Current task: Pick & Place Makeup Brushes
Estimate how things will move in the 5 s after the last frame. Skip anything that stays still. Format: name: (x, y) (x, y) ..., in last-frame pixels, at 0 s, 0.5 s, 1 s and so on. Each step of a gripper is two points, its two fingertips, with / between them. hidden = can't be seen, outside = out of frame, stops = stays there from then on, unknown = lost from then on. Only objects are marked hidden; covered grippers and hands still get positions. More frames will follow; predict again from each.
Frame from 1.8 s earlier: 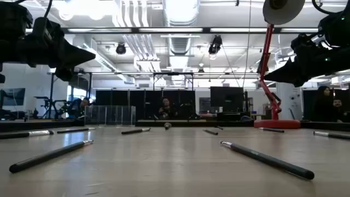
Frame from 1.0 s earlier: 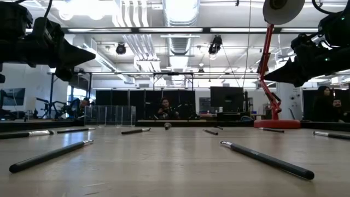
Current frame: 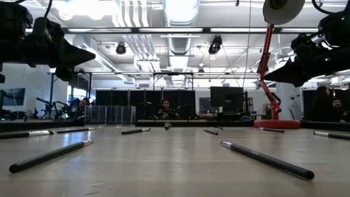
slim black makeup brush: (272, 130) (272, 130) (272, 130) (272, 130) (272, 130) (274, 130) (276, 130) (273, 125) (261, 120) (222, 96) (200, 62)
robot's left gripper: (94, 64)/(94, 64) (94, 64)/(94, 64) (94, 64)/(94, 64) (95, 60)/(95, 60) (96, 52)/(96, 52) (93, 60)/(93, 60) (92, 61)/(92, 61) (93, 61)/(93, 61) (94, 60)/(94, 60) (97, 64)/(97, 62) (111, 44)/(108, 35)
robot's right gripper: (264, 78)/(264, 78) (264, 78)/(264, 78) (263, 70)/(263, 70) (264, 85)/(264, 85) (265, 117)/(265, 117) (258, 129)/(262, 130) (256, 131)/(256, 131) (249, 117)/(249, 117) (238, 108)/(238, 108) (213, 77)/(213, 77) (197, 30)/(197, 30)

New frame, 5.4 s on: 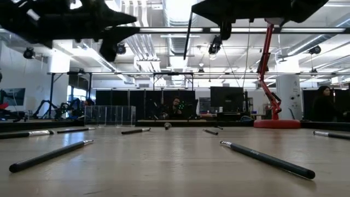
slim black makeup brush: (188, 33) (180, 33) (179, 30) (163, 40) (138, 60) (111, 84) (101, 97) (101, 103) (101, 109) stops
robot's left gripper: (140, 29)/(138, 21) (177, 27)/(177, 19) (188, 20)/(187, 12) (181, 19)/(181, 18) (145, 51)/(145, 51) (114, 76)/(115, 75) (102, 86)/(102, 86) (102, 94)/(103, 94) (102, 93)/(105, 92) (110, 81)/(112, 81) (115, 74)/(115, 74)
robot's right gripper: (192, 8)/(192, 8) (184, 5)/(184, 5) (184, 0)/(184, 0) (184, 1)/(184, 4) (198, 26)/(198, 28) (205, 48)/(205, 48) (205, 48)/(205, 48) (202, 40)/(202, 40) (202, 43)/(202, 43) (205, 53)/(205, 53) (213, 67)/(213, 67)

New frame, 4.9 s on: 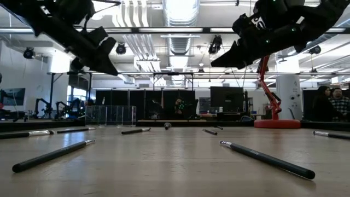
fine-tipped black makeup brush: (53, 155) (53, 155) (53, 155) (53, 155) (53, 155) (51, 153) (47, 138) (80, 114) (157, 91) (153, 94) (154, 91)
robot's left gripper: (117, 74)/(117, 74) (113, 83)/(113, 83) (115, 106)/(116, 105) (102, 124)/(111, 122) (83, 130)/(92, 129) (86, 140)/(94, 140) (91, 138)/(91, 138) (130, 75)/(130, 75) (153, 43)/(153, 43) (148, 49)/(148, 49) (149, 46)/(149, 46)
robot's right gripper: (211, 65)/(211, 65) (224, 80)/(224, 80) (230, 84)/(230, 84) (232, 82)/(232, 82) (232, 82)/(232, 82) (232, 83)/(232, 83) (232, 83)/(232, 83) (233, 83)/(233, 83) (233, 66)/(233, 67) (203, 65)/(201, 69) (163, 74)/(162, 81)

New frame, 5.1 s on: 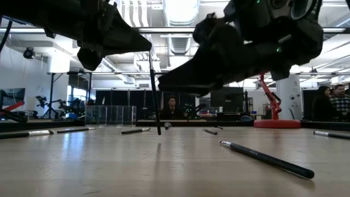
fine-tipped black makeup brush: (154, 91) (155, 89) (157, 88) (164, 67) (162, 65) (152, 57) (137, 54) (113, 74) (100, 81) (101, 88) (98, 102)
robot's left gripper: (149, 46)/(149, 46) (150, 44)/(150, 44) (151, 32)/(151, 31) (152, 32)/(154, 25) (162, 32)/(164, 25) (166, 23)/(166, 22) (140, 35)/(140, 34) (114, 65)/(115, 65) (102, 70)/(102, 70) (103, 81)/(103, 81) (100, 89)/(101, 89)
robot's right gripper: (158, 80)/(157, 86) (150, 78)/(150, 82) (152, 78)/(152, 79) (158, 55)/(158, 56) (157, 48)/(157, 49) (156, 45)/(156, 48) (174, 79)/(175, 82) (187, 82)/(187, 82) (189, 84)/(189, 84) stops

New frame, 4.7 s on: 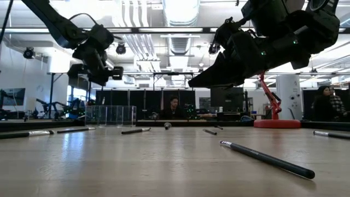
fine-tipped black makeup brush: (102, 92) (95, 108) (94, 111) stops
black brush with wide silver ferrule: (334, 135) (334, 135) (334, 135) (334, 135) (334, 135) (334, 135) (338, 135) (341, 136) (339, 136) (335, 136) (327, 136)
robot's left gripper: (103, 84)/(103, 84) (100, 91)/(103, 91) (100, 81)/(103, 81) (115, 71)/(115, 71) (126, 68)/(126, 68) (127, 82)/(127, 82) (132, 91)/(132, 91) (136, 93)/(136, 93) stops
robot's right gripper: (189, 84)/(189, 84) (189, 84)/(189, 84) (189, 85)/(189, 85) (219, 73)/(219, 73) (269, 88)/(269, 88) (307, 117)/(308, 118) (317, 131)/(325, 131) (316, 133)/(320, 133) (327, 130)/(339, 130) (316, 136)/(326, 136) (297, 136)/(300, 136)

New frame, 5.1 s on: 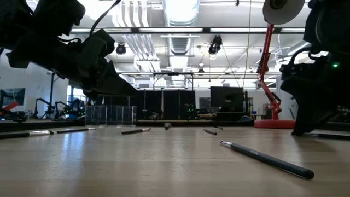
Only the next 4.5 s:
black brush with wide silver ferrule: (325, 136) (324, 132) (300, 108) (261, 71) (221, 34) (196, 29) (180, 44) (163, 60) (137, 73) (109, 85)
robot's left gripper: (136, 94)/(136, 94) (137, 92)/(137, 92) (149, 70)/(150, 67) (176, 32)/(176, 26) (200, 8)/(200, 1) outside (187, 12)/(188, 11) (168, 44)/(168, 44) (135, 69)/(136, 69) (111, 76)/(112, 76)
robot's right gripper: (296, 137)/(299, 137) (297, 137)/(297, 137) (246, 79)/(246, 79) outside outside outside outside (225, 41)/(225, 41) (230, 62)/(230, 62) (229, 57)/(229, 57)

